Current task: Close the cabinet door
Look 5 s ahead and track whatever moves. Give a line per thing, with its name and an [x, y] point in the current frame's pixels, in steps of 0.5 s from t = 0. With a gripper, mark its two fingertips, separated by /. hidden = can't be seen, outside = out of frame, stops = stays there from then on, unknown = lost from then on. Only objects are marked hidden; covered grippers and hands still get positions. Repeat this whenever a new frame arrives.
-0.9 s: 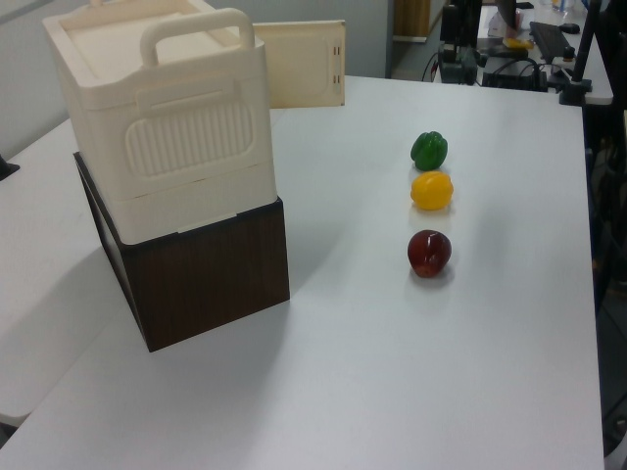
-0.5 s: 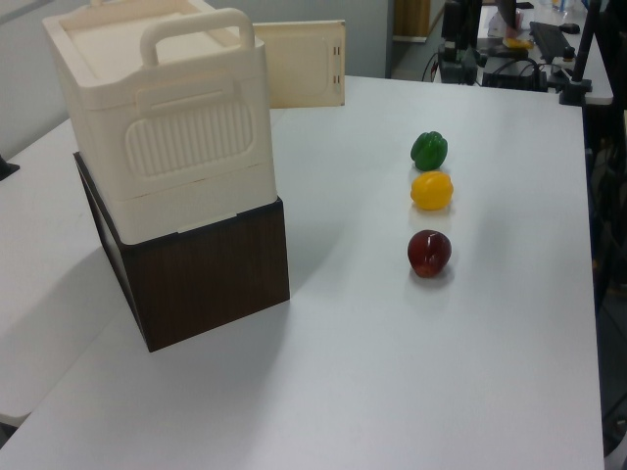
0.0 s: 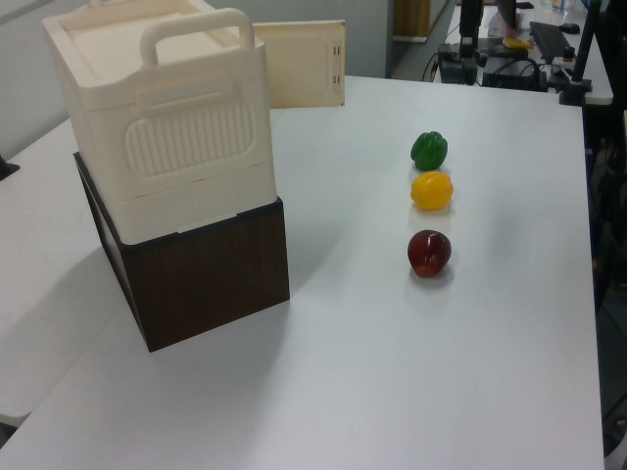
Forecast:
cream plastic cabinet door: [283, 66] [283, 66] [283, 66] [283, 66] [283, 66] [277, 76] [261, 87] hidden hidden hidden hidden
gripper: [476, 52]/[470, 62] [476, 56]/[467, 65] [440, 57]/[438, 58] [365, 52]/[365, 52] [325, 47]/[324, 47] [306, 63]/[305, 62] [286, 91]/[283, 90] [250, 112]/[247, 110] [254, 110]/[249, 106] [320, 112]/[312, 111] [400, 96]/[389, 100]

